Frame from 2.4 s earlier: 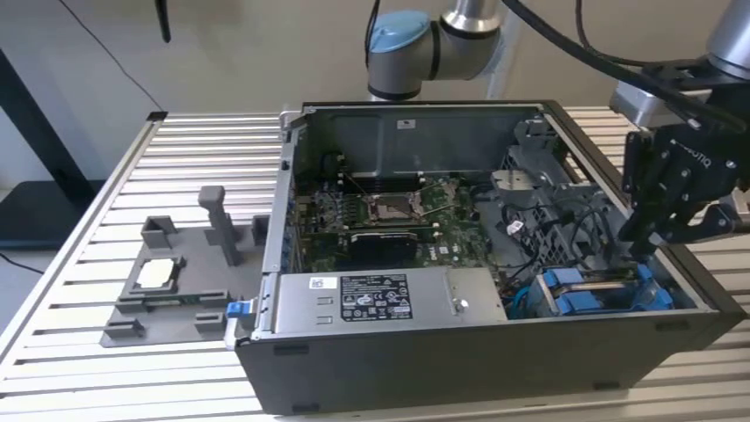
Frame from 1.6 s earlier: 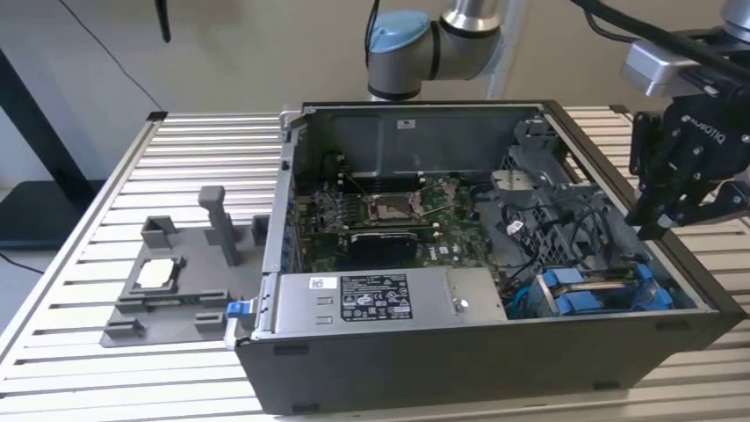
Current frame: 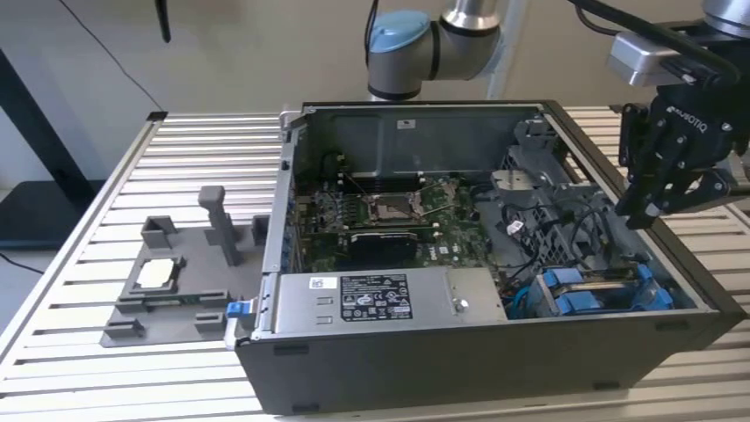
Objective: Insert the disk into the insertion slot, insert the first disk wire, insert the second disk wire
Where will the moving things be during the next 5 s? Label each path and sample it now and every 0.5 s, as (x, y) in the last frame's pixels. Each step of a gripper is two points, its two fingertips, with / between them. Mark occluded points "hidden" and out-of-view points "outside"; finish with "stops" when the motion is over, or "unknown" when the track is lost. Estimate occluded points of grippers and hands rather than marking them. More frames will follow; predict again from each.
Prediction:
gripper: (623, 212)/(633, 224) (610, 208)/(620, 220) (600, 207)/(609, 218) (592, 206)/(600, 218) (584, 205)/(592, 217) (577, 205)/(585, 216) (569, 205)/(577, 217) (561, 205)/(569, 216) (555, 207)/(563, 218) (557, 210)/(566, 221) (561, 210)/(570, 222)

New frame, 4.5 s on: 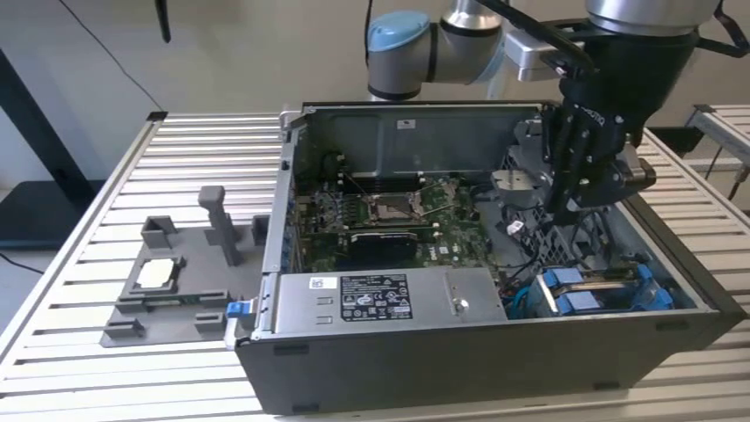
gripper: (557, 210)/(566, 221) (561, 210)/(570, 222) (555, 211)/(563, 222) (556, 211)/(565, 222) (556, 211)/(565, 222) (557, 211)/(565, 222) (559, 215)/(562, 219) (559, 215)/(562, 219) (559, 215)/(562, 219) (561, 219)/(564, 223) (567, 229)/(570, 233)

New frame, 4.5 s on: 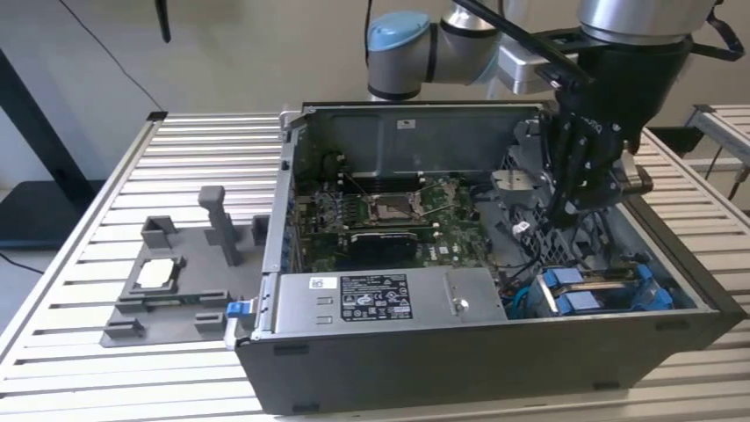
black disk cable with white tag: (532, 233) (536, 236) (539, 238) (543, 240) (544, 241) (546, 241) stops
gripper: (561, 219)/(564, 223) (567, 229)/(570, 233) (573, 239)/(576, 243) (580, 247)/(583, 251) (586, 252)/(589, 256) (589, 251)/(592, 255) (593, 250)/(596, 254) (596, 253)/(599, 257) stops

